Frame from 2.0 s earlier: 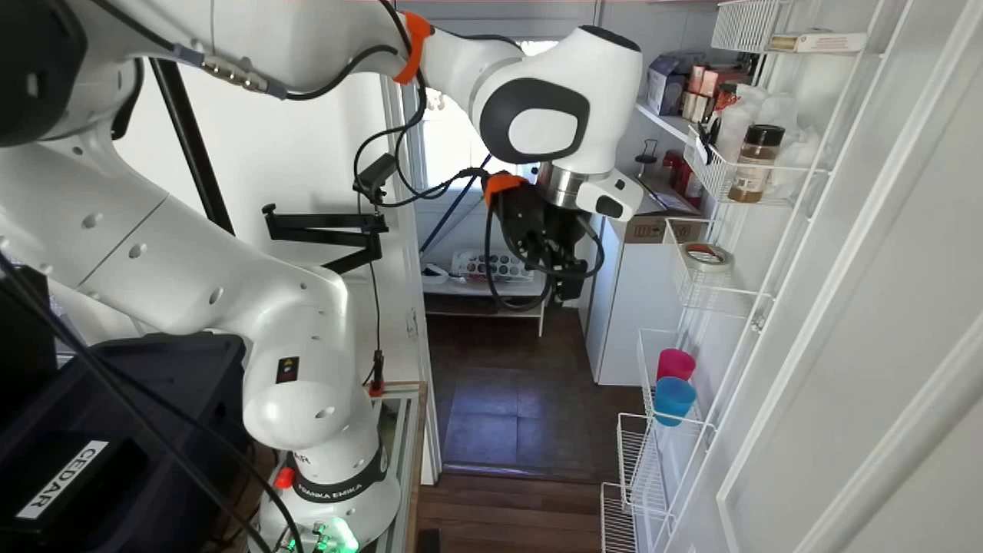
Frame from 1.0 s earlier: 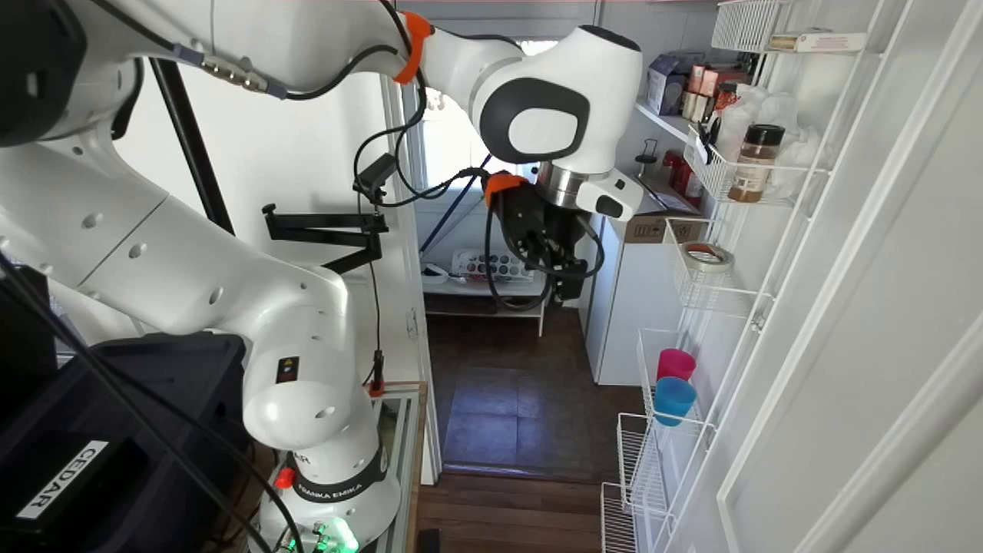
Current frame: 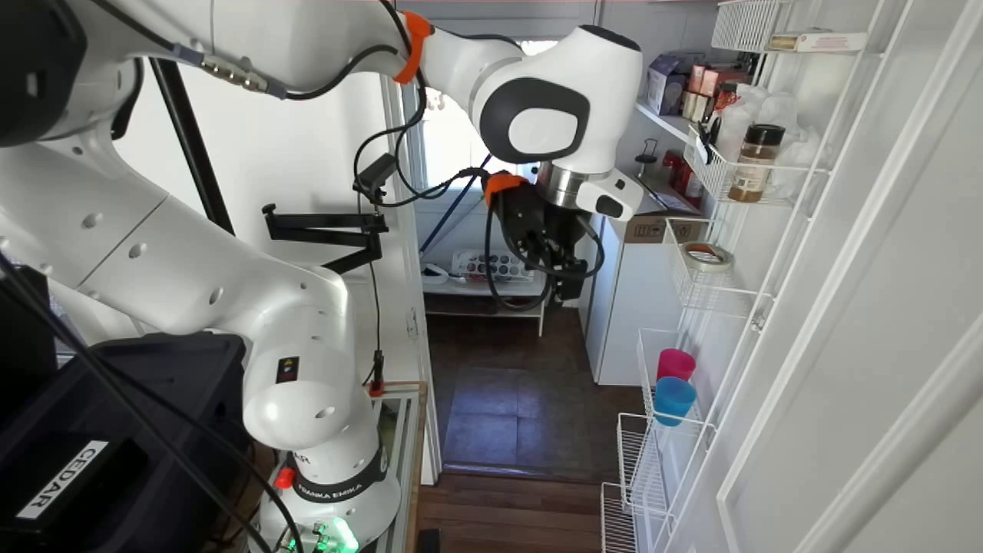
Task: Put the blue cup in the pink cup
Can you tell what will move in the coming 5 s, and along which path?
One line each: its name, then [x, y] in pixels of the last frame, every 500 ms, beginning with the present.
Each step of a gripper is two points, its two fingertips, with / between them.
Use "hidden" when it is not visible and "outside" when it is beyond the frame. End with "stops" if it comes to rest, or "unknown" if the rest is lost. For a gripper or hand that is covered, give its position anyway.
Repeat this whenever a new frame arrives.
gripper: [555, 308]/[534, 272] [555, 308]/[534, 272] [561, 350]/[545, 310] [617, 382]/[603, 339] [625, 400]/[618, 354] [629, 395]/[619, 347] [630, 396]/[619, 348] [635, 397]/[626, 349] [642, 409]/[633, 363] [655, 430]/[644, 386] [678, 438]/[661, 394]

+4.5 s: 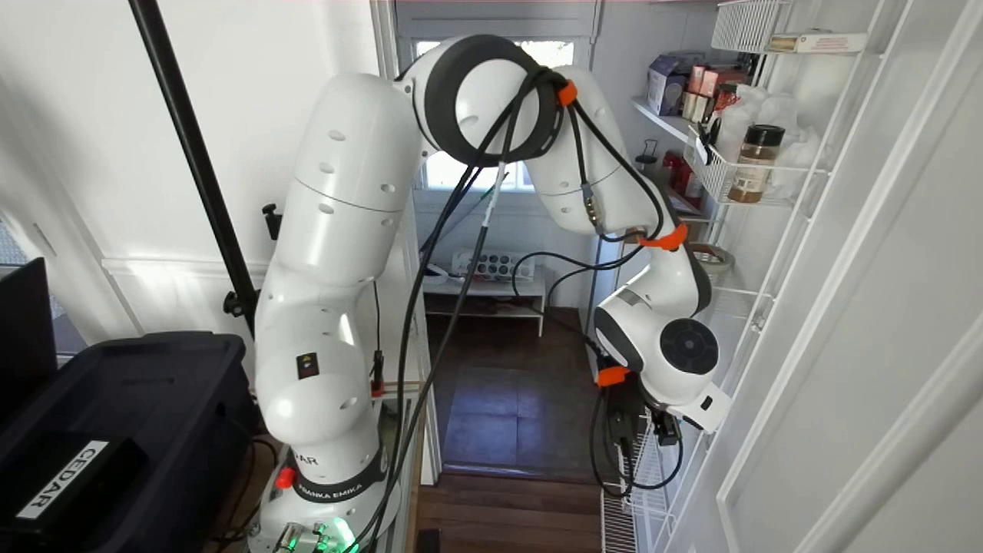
gripper: [658, 431]/[646, 387] [678, 438]/[661, 394] [670, 427]/[652, 385] [682, 413]/[660, 373] [681, 409]/[663, 379] [673, 408]/[662, 388] [671, 412]/[660, 392] [672, 413]/[662, 394] [687, 418]/[668, 377] [682, 415]/[670, 383] [683, 415]/[679, 401]

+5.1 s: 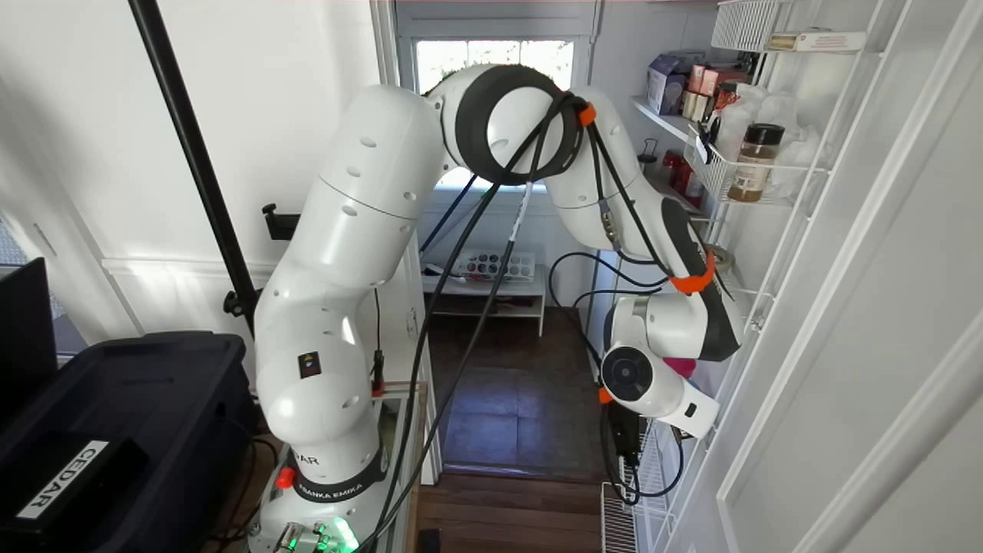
gripper: [683, 413]/[679, 401] [683, 410]/[680, 403] [686, 412]/[685, 410] [695, 394]/[694, 392] [693, 373]/[692, 371] [686, 361]/[685, 360] [681, 368]/[680, 367] [695, 370]/[694, 369] [697, 367]/[697, 365] [690, 370]/[689, 369] [691, 374]/[690, 373]

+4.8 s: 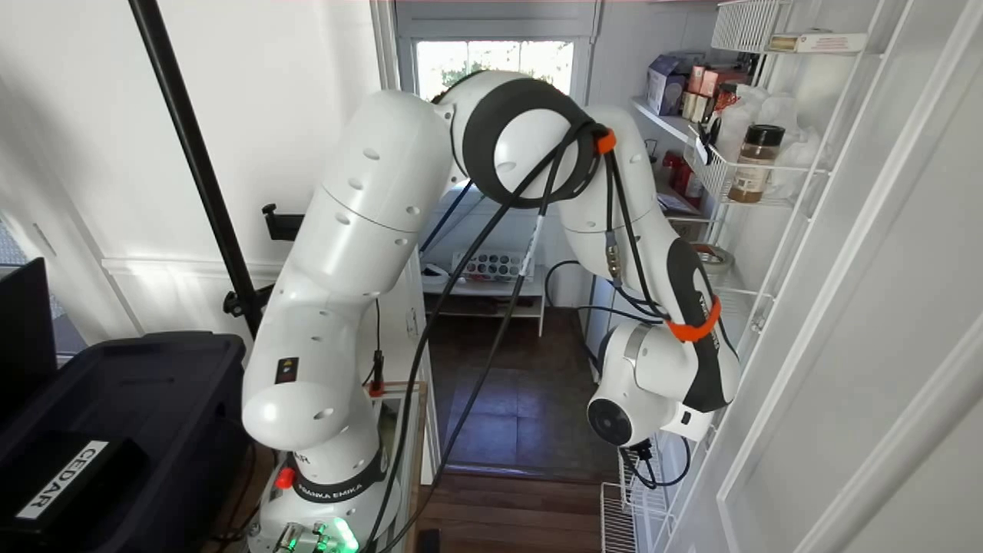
gripper: [692, 374]/[691, 372] [684, 374]/[684, 373] [692, 380]/[691, 378] [685, 380]/[685, 379] [684, 383]/[675, 366] [681, 383]/[673, 368] [676, 377]/[675, 375] [681, 382]/[681, 381] [686, 392]/[686, 390] [678, 401]/[677, 400] [680, 406]/[679, 402]

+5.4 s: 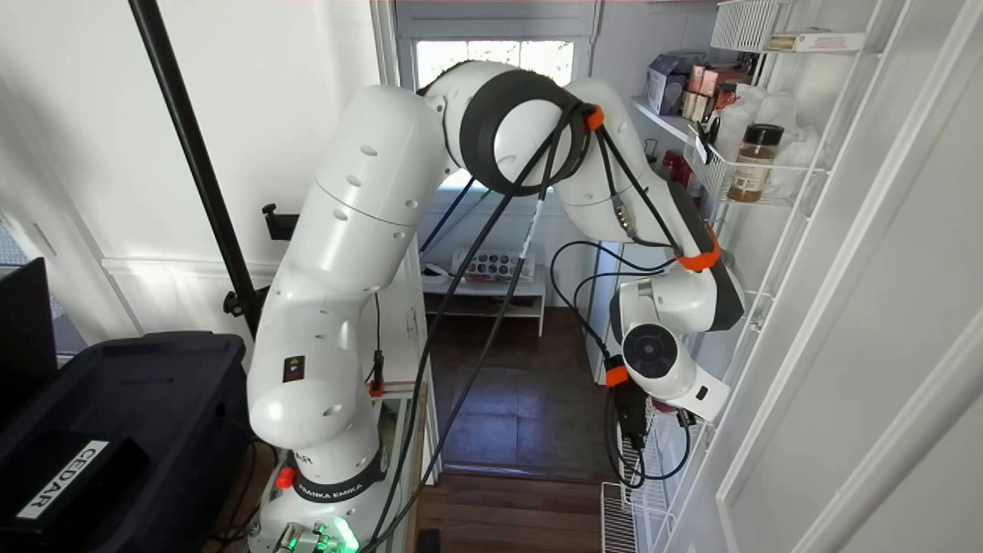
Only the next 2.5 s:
gripper: [683, 408]/[675, 385] [683, 401]/[668, 360] [679, 401]/[664, 360] [657, 399]/[641, 358] [640, 402]/[623, 358] [643, 397]/[627, 349]

